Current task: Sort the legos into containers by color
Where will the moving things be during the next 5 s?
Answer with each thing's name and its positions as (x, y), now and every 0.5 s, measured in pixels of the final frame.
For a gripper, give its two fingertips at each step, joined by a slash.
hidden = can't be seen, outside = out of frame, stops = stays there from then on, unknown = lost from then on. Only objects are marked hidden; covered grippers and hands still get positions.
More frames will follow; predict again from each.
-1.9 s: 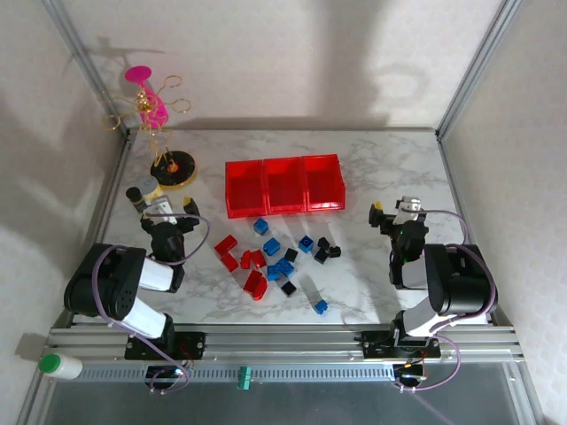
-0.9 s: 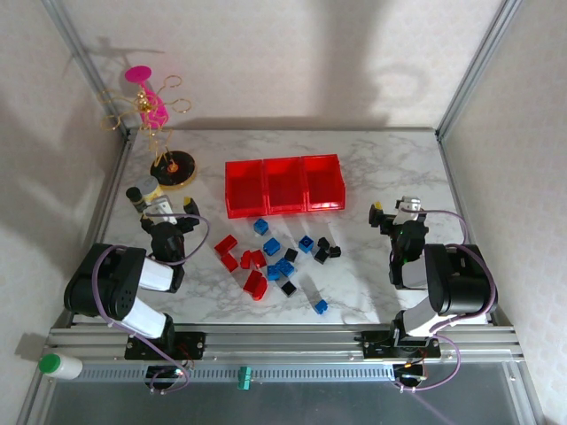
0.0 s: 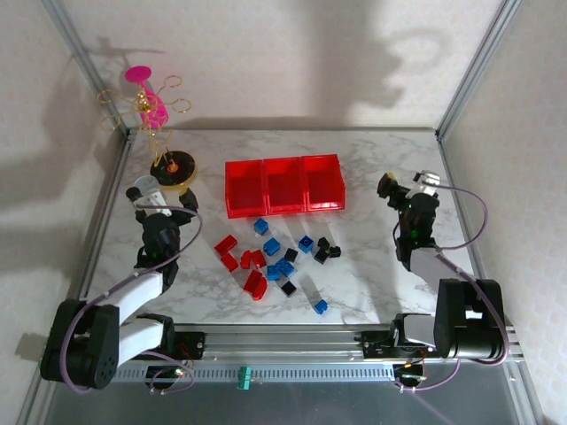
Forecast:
robot's left gripper: (152, 200)/(182, 189) (166, 200)/(191, 186) (226, 212)/(254, 208) (248, 228)/(275, 228) (251, 223)/(273, 223) (256, 224)/(269, 224) (258, 218)/(270, 219) (243, 184)/(255, 183) (239, 174)/(252, 173) (240, 170)/(256, 169) (250, 190)/(269, 190)
robot's right gripper: (391, 175)/(419, 185) (359, 187)/(383, 199) (314, 210)/(340, 213) (306, 220)/(332, 222) (307, 217)/(333, 219) (308, 217)/(334, 219) (308, 213)/(334, 215) (299, 204)/(324, 204) (298, 201)/(323, 201) (299, 200)/(324, 200) (302, 207)/(328, 208)

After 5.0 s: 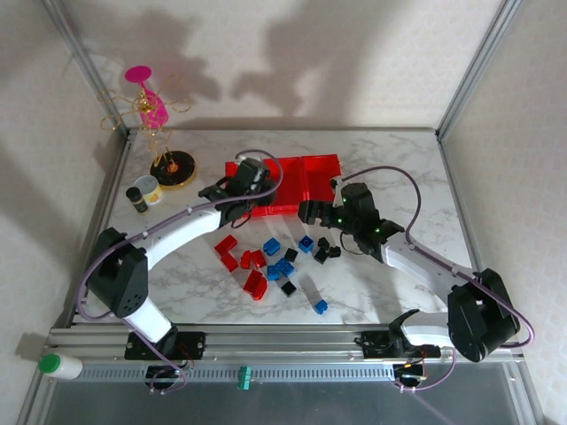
blue lego brick: (271, 246) (271, 246) hidden hidden hidden hidden hidden hidden (239, 187) stops
robot's left gripper: (249, 187)/(269, 187) (263, 226)/(286, 227) (264, 240)/(285, 243) (266, 241)/(279, 244) (259, 219)/(272, 220) (239, 180)/(253, 179) (235, 179)/(252, 177) (237, 173)/(257, 171) (266, 210)/(288, 211) (289, 231)/(310, 236) (302, 238)/(320, 243)
robot's right gripper: (302, 207)/(327, 208) (306, 225)/(331, 226) (307, 230)/(332, 230) (307, 229)/(332, 229) (304, 222)/(328, 221) (296, 210)/(319, 210) (295, 207)/(318, 207) (299, 205)/(323, 206) (311, 211)/(336, 214) (327, 233)/(351, 241) (333, 231)/(357, 242)

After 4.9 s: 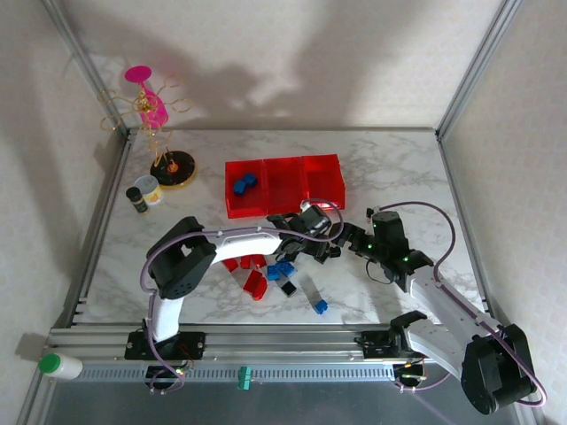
robot's left gripper: (301, 237)/(320, 243) (303, 239)/(316, 244) (304, 236)/(314, 240) (287, 208)/(297, 210) (251, 181)/(261, 180) (245, 181)/(258, 179) (242, 178)/(258, 175) (251, 207)/(268, 206) (264, 252)/(283, 251) (265, 266)/(283, 265) (268, 269)/(279, 268)
robot's right gripper: (333, 231)/(356, 242) (334, 233)/(357, 243) (333, 232)/(356, 241) (325, 222)/(347, 227) (306, 215)/(327, 218) (303, 210)/(324, 213) (302, 205)/(323, 208) (303, 214)/(326, 216) (308, 237)/(330, 237) (311, 244)/(334, 244) (310, 245)/(333, 245)

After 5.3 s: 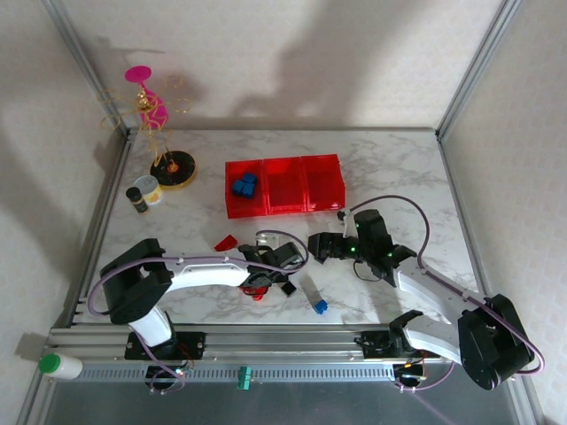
robot's left gripper: (268, 267)/(278, 267) (254, 229)/(265, 228) (232, 185)/(242, 183) (241, 182)/(250, 181) (239, 183)/(253, 181) (235, 177)/(251, 175) (257, 227)/(276, 225) (271, 262)/(292, 260) (278, 269)/(300, 267) (280, 263)/(297, 262) (281, 261)/(292, 260)
robot's right gripper: (309, 243)/(331, 243) (304, 232)/(325, 232) (300, 218)/(320, 218) (300, 217)/(320, 218) (299, 215)/(320, 216) (299, 211)/(321, 213) (308, 222)/(331, 226) (317, 237)/(339, 242) stops

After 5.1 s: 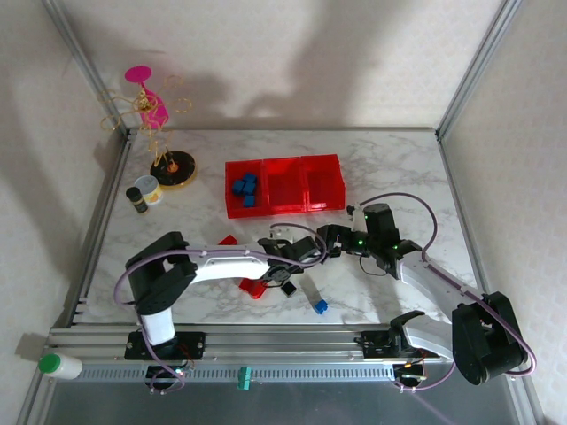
robot's left gripper: (281, 258)/(291, 257) (255, 209)/(266, 207) (243, 174)/(253, 171) (240, 176)/(253, 173) (237, 166)/(250, 161) (265, 205)/(280, 205) (301, 256)/(317, 262) (316, 292)/(331, 303) (317, 302)/(327, 311) (319, 300)/(325, 305) (306, 257)/(313, 260)
robot's right gripper: (316, 236)/(338, 240) (307, 218)/(327, 220) (306, 213)/(325, 216) (307, 209)/(327, 212) (308, 206)/(328, 210) (316, 211)/(338, 217) (327, 239)/(350, 246) (337, 248)/(361, 259) (339, 248)/(363, 260) (337, 244)/(360, 255) (330, 235)/(352, 241)

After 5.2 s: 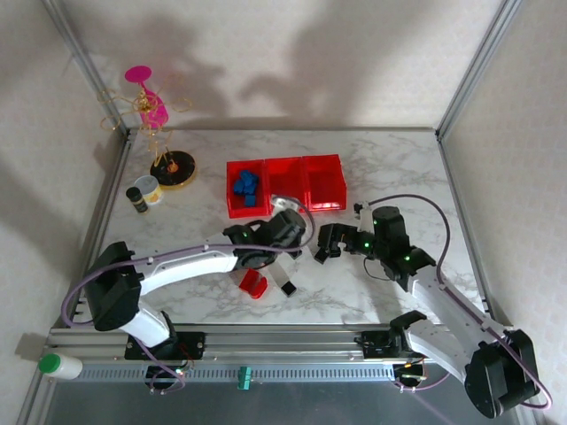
robot's left gripper: (288, 227)/(295, 228) (256, 183)/(263, 183) (249, 175)/(256, 173) (245, 175)/(258, 172) (236, 171)/(251, 167) (240, 202)/(261, 198) (224, 219)/(254, 210) (222, 224)/(251, 215) (222, 222)/(251, 213) (219, 202)/(249, 192) (215, 200)/(245, 189)
robot's right gripper: (319, 232)/(341, 236) (296, 228)/(317, 228) (288, 218)/(308, 218) (288, 214)/(310, 213) (290, 213)/(313, 214) (289, 225)/(311, 223) (288, 252)/(307, 245) (290, 255)/(301, 249) (286, 242)/(294, 239) (281, 191)/(289, 189) (279, 181)/(292, 178)

